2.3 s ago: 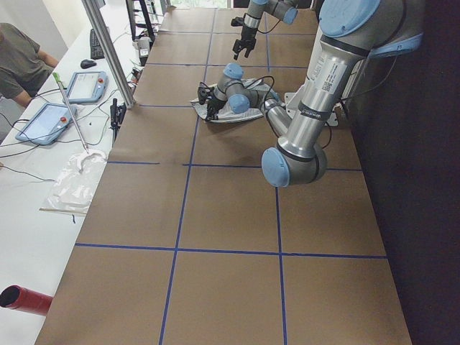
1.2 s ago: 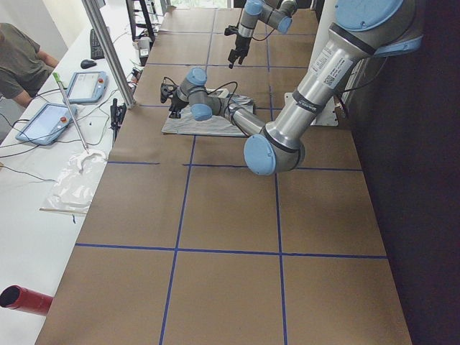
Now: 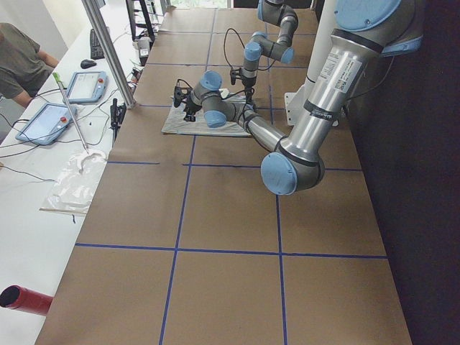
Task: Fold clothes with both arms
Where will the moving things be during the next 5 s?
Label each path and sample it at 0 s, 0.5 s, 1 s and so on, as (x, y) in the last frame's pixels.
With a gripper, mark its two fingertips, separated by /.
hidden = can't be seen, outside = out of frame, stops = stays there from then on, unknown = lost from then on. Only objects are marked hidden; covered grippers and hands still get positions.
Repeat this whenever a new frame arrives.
robot's right gripper: (248, 105)/(247, 94) (249, 104)/(246, 92) (245, 91)/(242, 80) (237, 91)/(234, 80) (234, 102)/(231, 90) (235, 105)/(232, 93) (233, 102)/(230, 91) (228, 90)/(225, 79) (218, 97)/(216, 86) (213, 104)/(212, 93) (206, 95)/(205, 84)

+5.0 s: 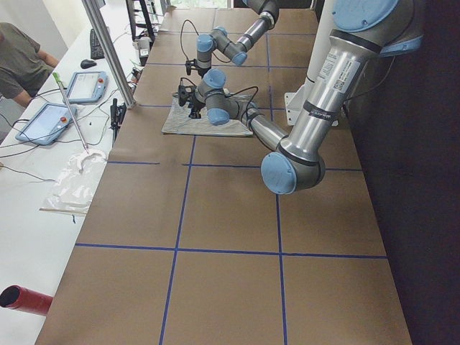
robot's left gripper: (190, 117)/(190, 109) (191, 117)/(190, 108) (193, 112)/(193, 103) (194, 112)/(193, 103) (194, 113)/(193, 104) (194, 113)/(193, 104) (195, 113)/(194, 104) (218, 117)/(215, 108) (245, 130)/(241, 122) (250, 136)/(246, 128) (251, 134)/(249, 131)
robot's right gripper: (207, 96)/(206, 85) (206, 91)/(207, 81) (219, 95)/(223, 87) (235, 101)/(241, 96) (241, 104)/(248, 98) (244, 103)/(246, 102) (246, 102)/(246, 101) (247, 98)/(248, 98) stops

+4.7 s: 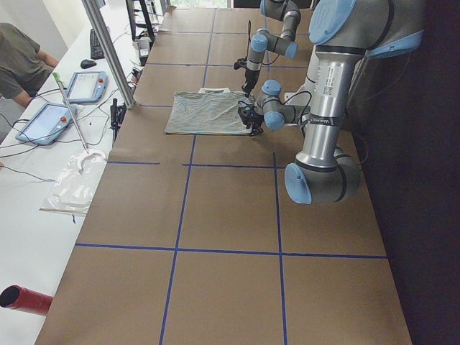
robot's left gripper: (251, 136)/(247, 129) (251, 134)/(250, 131) (254, 136)/(251, 131) (254, 134)/(253, 131) (257, 115)/(257, 115) (261, 98)/(261, 97) (232, 101)/(232, 100) (203, 114)/(203, 113) (169, 123)/(169, 116) (190, 112)/(190, 112) (217, 110)/(217, 110)
robot's right gripper: (248, 98)/(248, 98) (248, 98)/(248, 98) (247, 98)/(248, 98) (247, 98)/(248, 98) (251, 93)/(251, 93) (256, 78)/(256, 78) (226, 80)/(227, 80) (203, 90)/(203, 90) (180, 87)/(189, 83) (186, 80)/(196, 76) (200, 83)/(208, 79)

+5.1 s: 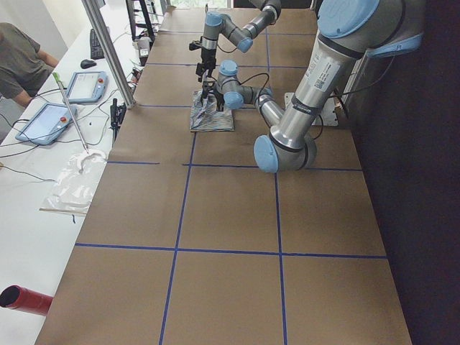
robot's left gripper: (218, 111)/(218, 111) (197, 112)/(197, 112) (171, 112)/(171, 112) (174, 106)/(174, 106) (178, 108)/(178, 108) (179, 108)/(179, 108) (198, 109)/(198, 109) (209, 114)/(209, 114) (195, 117)/(195, 116) (167, 122)/(167, 122) (168, 132)/(168, 132)
robot's right gripper: (201, 84)/(210, 79) (204, 85)/(212, 81) (210, 89)/(218, 85) (214, 97)/(219, 93) (204, 100)/(204, 100) (184, 93)/(184, 93) (175, 77)/(175, 77) (178, 68)/(178, 68) (181, 68)/(181, 68) (184, 66)/(184, 66) (187, 58)/(187, 58)

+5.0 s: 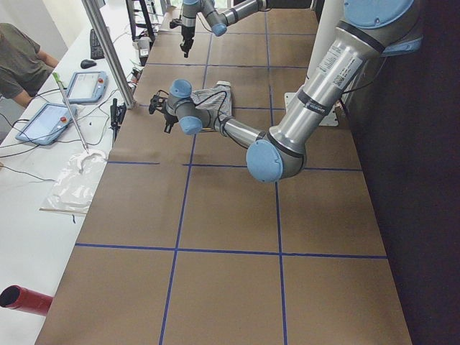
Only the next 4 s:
robot's left gripper: (168, 131)/(168, 131) (165, 149)/(165, 149) (161, 189)/(166, 182) (177, 230)/(187, 207) (182, 239)/(190, 215) (185, 237)/(193, 213) (195, 233)/(201, 209) (212, 246)/(214, 221) (214, 247)/(216, 222)
robot's right gripper: (187, 60)/(187, 60) (195, 37)/(196, 36) (208, 21)/(209, 15) (218, 16)/(219, 10) (220, 15)/(221, 10) (222, 14)/(222, 9) (222, 13)/(223, 7) (223, 14)/(224, 8) (226, 16)/(226, 10)

